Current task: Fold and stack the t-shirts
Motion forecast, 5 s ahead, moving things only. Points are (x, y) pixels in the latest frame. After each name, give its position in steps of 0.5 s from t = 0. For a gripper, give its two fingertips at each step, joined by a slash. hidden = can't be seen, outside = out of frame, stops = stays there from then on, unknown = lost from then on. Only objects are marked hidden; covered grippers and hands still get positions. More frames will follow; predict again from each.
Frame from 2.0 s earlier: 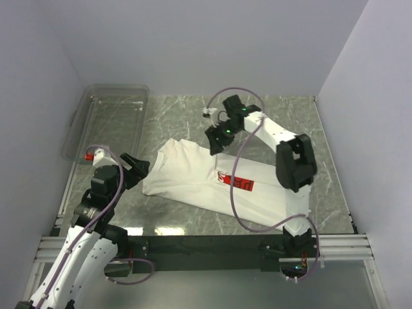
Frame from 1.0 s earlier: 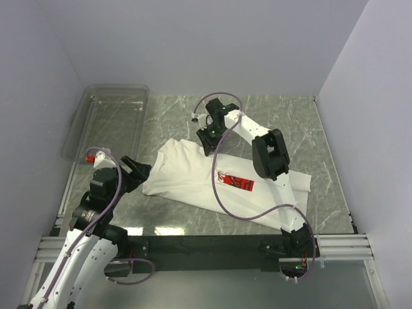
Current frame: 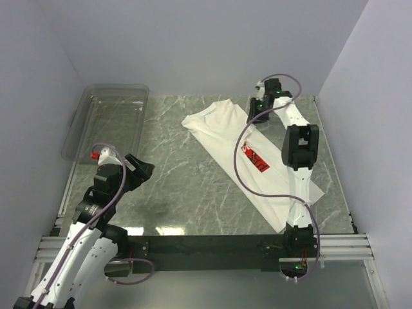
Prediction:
white t-shirt with red print: (254, 161) (254, 161) (254, 161) (253, 161) (239, 166) (217, 173) stops
robot's left gripper: (139, 175)/(153, 166) (168, 179)/(180, 170) (218, 184)/(228, 176) (235, 181)/(238, 178) (217, 179)/(217, 179) (176, 177)/(183, 172) (159, 141)/(178, 147) (180, 172)/(188, 198) (182, 184)/(189, 210) stops
robot's right gripper: (246, 123)/(251, 124) (258, 124)/(270, 122) (272, 156)/(285, 152) (277, 155)/(290, 151) (277, 155)/(290, 151) (272, 164)/(283, 158) (262, 174)/(269, 157) (257, 220)/(249, 203) (251, 237)/(242, 224) (251, 234)/(245, 224) (248, 237)/(241, 224)

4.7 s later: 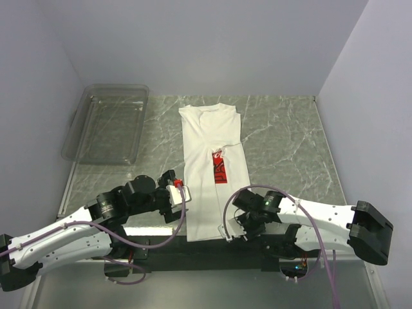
white t-shirt with red print: (216, 173) (216, 173) (216, 173) (216, 173) (216, 173) (215, 173) (214, 174) (212, 174) (211, 174) (212, 169) (212, 158)
robot's left gripper: (181, 183)/(188, 209) (188, 194)/(191, 220) (204, 230)/(200, 249) (204, 232)/(202, 245) (206, 236)/(206, 237) (204, 228)/(204, 228) (201, 233)/(201, 233) (192, 234)/(192, 234) (191, 233)/(191, 233) (199, 227)/(199, 227) (200, 190)/(200, 190)
robot's right gripper: (250, 234)/(246, 226) (248, 236)/(241, 222) (258, 218)/(258, 203) (258, 219)/(257, 204) (258, 220)/(258, 205) (256, 232)/(249, 216) (248, 240)/(242, 226) (245, 239)/(241, 230) (240, 233)/(240, 233) (241, 225)/(241, 225) (240, 193)/(240, 193)

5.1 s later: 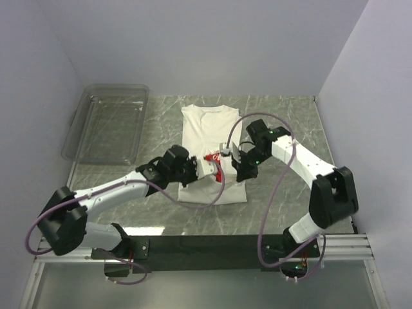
white t-shirt with red print: (212, 155) (211, 149) (211, 147) (211, 146) (211, 146) (211, 146) (211, 146) (211, 146) (214, 152) (216, 174) (217, 169)
robot's left gripper: (200, 174)/(200, 174) (195, 152)/(195, 152) (198, 141)/(198, 141) (197, 135)/(198, 139) (185, 114)/(195, 122) (183, 171)/(188, 185) (183, 176)/(185, 188) (184, 176)/(185, 185) (188, 185)/(188, 185) (197, 213)/(197, 213) (190, 178)/(190, 178)
robot's right gripper: (238, 181)/(238, 181) (233, 162)/(233, 162) (233, 151)/(233, 151) (232, 148)/(235, 142) (234, 139)/(240, 130) (243, 192)/(243, 176) (239, 187)/(240, 172) (237, 189)/(238, 178) (238, 183)/(238, 183) (251, 203)/(251, 203) (245, 174)/(245, 174)

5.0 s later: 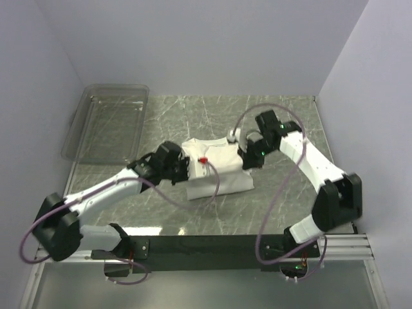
white t-shirt with red print: (218, 168) (217, 155) (217, 151) (216, 149) (216, 149) (216, 149) (214, 148) (214, 148) (214, 148) (213, 149) (253, 145)
robot's left gripper: (190, 173)/(190, 173) (191, 138)/(191, 138) (191, 134)/(191, 134) (179, 110)/(194, 123) (198, 126)/(202, 128) (188, 139)/(198, 142) (169, 112)/(189, 117) (143, 130)/(166, 135) (135, 150)/(158, 155) (135, 154)/(158, 158) (137, 154)/(159, 159)
robot's right gripper: (243, 168)/(243, 168) (234, 137)/(234, 137) (236, 133)/(236, 133) (235, 126)/(241, 123) (229, 139)/(229, 139) (247, 137)/(248, 137) (240, 138)/(252, 137) (230, 138)/(245, 139) (231, 142)/(244, 143) (233, 146)/(233, 146) (271, 142)/(271, 142)

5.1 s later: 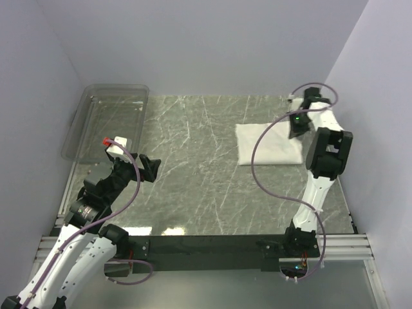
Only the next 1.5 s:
white t-shirt with red print: (268, 144) (292, 142) stops
robot's left gripper: (138, 154)/(160, 160) (139, 155)/(161, 161) (138, 155)/(160, 156) (123, 157)/(146, 154)
robot's right gripper: (290, 138)/(290, 138) (313, 134)/(325, 131) (274, 145)/(285, 139) (311, 138)/(336, 141)

